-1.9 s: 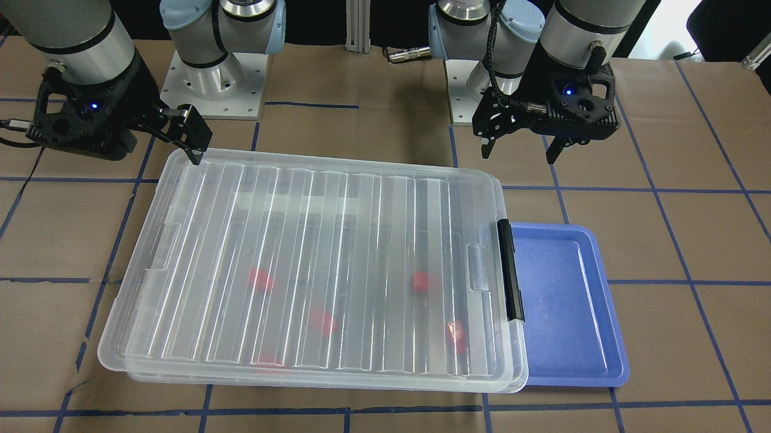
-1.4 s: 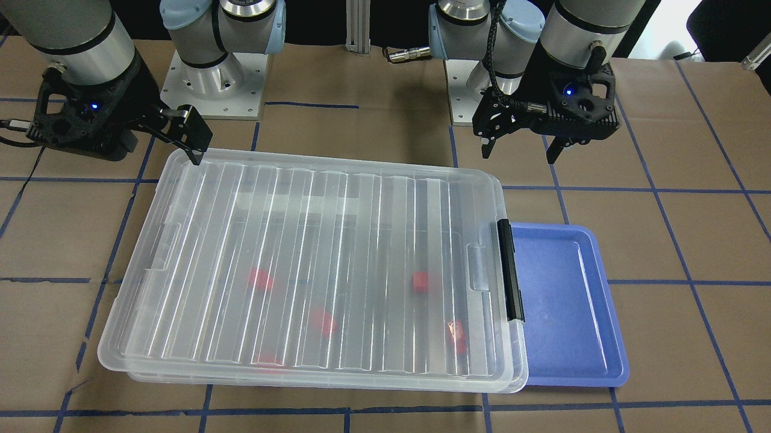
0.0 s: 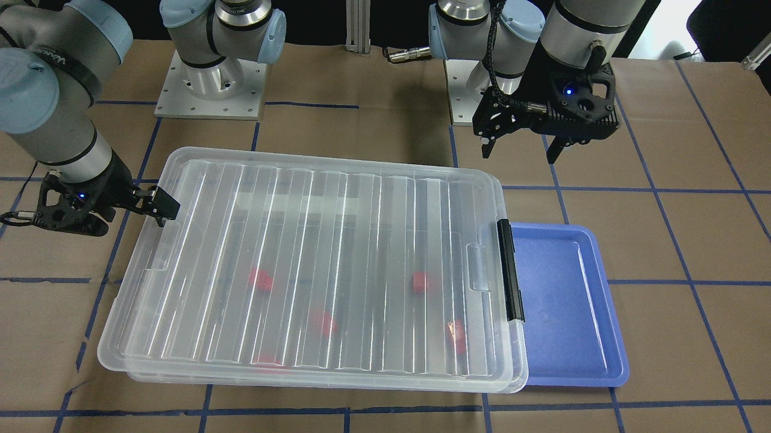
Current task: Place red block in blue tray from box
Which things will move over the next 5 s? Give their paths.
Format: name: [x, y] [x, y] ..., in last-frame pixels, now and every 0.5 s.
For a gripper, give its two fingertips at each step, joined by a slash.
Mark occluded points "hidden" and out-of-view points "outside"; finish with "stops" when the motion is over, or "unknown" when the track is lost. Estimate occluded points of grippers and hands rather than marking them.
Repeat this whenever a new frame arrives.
clear ribbed plastic lid: [319, 262] [280, 259] [242, 256] [203, 253] [195, 253] [189, 253] stops
red block: [424, 281] [424, 281] [424, 281] [424, 281] [424, 281] [424, 281] [424, 281] [424, 281] [424, 281] [427, 275] [439, 245]
robot's left gripper: [545, 160]/[487, 155] [546, 160]/[487, 155] [546, 160]/[487, 155] [545, 167]/[487, 152] [527, 200]/[488, 160] [493, 235]/[476, 189] [451, 269]/[443, 224] [431, 292]/[425, 251] [424, 296]/[418, 261] [423, 286]/[420, 271] [439, 256]/[435, 240]
robot's right gripper: [164, 223]/[114, 217] [125, 222]/[73, 219] [80, 215]/[26, 213] [50, 208]/outside [24, 205]/outside [1, 186]/outside [64, 163]/[4, 146] [169, 156]/[110, 138] [187, 156]/[127, 141] stops

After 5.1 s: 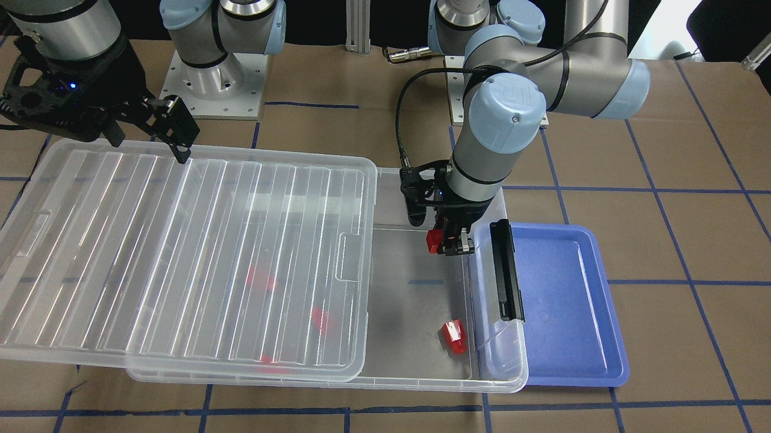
clear ribbed plastic lid: [184, 253] [184, 253] [184, 253] [184, 253] [196, 254] [208, 255] [226, 257] [260, 261] [289, 263] [306, 263] [316, 263]
red block: [441, 241] [521, 238] [572, 246] [561, 280] [558, 286] [555, 290] stops
robot's left gripper: [446, 250]/[441, 233] [542, 229]/[532, 213] [578, 258]/[571, 241] [561, 288]/[557, 272] [553, 299]/[550, 282] [557, 309]/[550, 274] [563, 274]/[550, 227] [550, 209]/[535, 159] [564, 171]/[534, 126] [578, 158]/[527, 127] [564, 148]/[505, 135]
robot's right gripper: [181, 158]/[121, 143] [100, 162]/[37, 150] outside outside [30, 184]/outside [53, 189]/[10, 181] [72, 193]/[27, 189] [102, 198]/[53, 195] [125, 199]/[75, 196] [145, 200]/[94, 196] [126, 188]/[70, 183]

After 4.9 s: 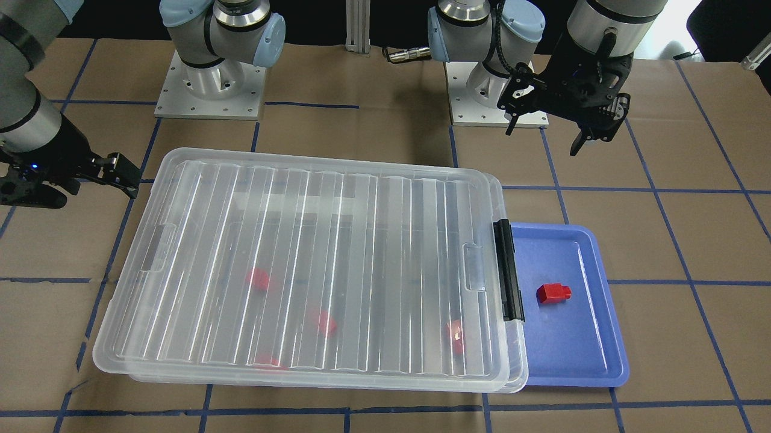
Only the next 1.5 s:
robot's left gripper: [568, 151]/[510, 133] [558, 137]/[500, 136] [556, 131]/[498, 132] [556, 130]/[498, 131]
robot's right gripper: [133, 193]/[78, 189] [131, 170]/[74, 160] [192, 166]/[133, 152] [202, 165]/[143, 152]

